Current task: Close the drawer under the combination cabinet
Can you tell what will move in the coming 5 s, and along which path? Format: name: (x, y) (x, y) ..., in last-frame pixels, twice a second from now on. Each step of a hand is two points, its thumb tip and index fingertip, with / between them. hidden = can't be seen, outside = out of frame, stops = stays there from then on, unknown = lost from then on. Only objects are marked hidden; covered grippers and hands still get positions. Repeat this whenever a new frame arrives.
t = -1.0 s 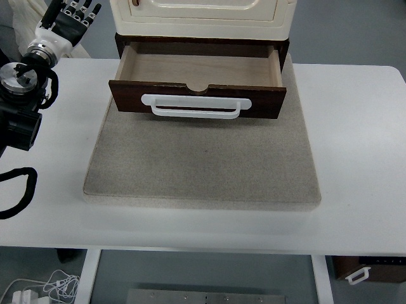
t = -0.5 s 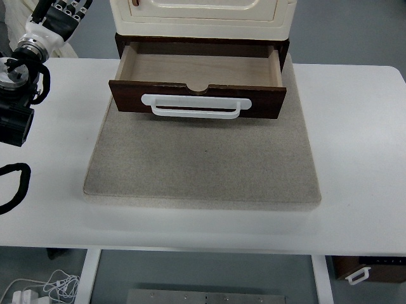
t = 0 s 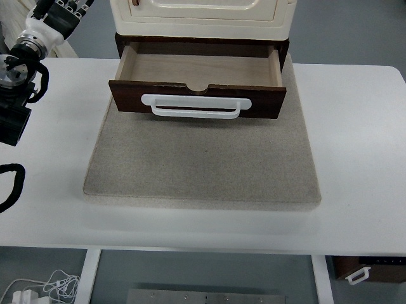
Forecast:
black and white robot hand: (48, 0)/(63, 0) outside outside outside (214, 58)/(235, 3) (191, 163)/(248, 111) (180, 201)/(230, 165) (190, 197)/(233, 163) (193, 190)/(233, 157) (191, 178)/(227, 145) (191, 163)/(224, 129)

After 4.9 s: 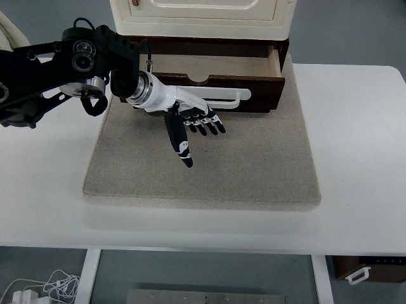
dark wooden drawer with white handle: (199, 78) (200, 74) (201, 71) (201, 68) stops
black and white robot hand: (190, 166)/(225, 132) (192, 152)/(221, 118) (190, 139)/(216, 105) (189, 130)/(212, 95) (187, 124)/(208, 89) (198, 124)/(221, 87) (231, 86)/(249, 50) outside outside outside outside

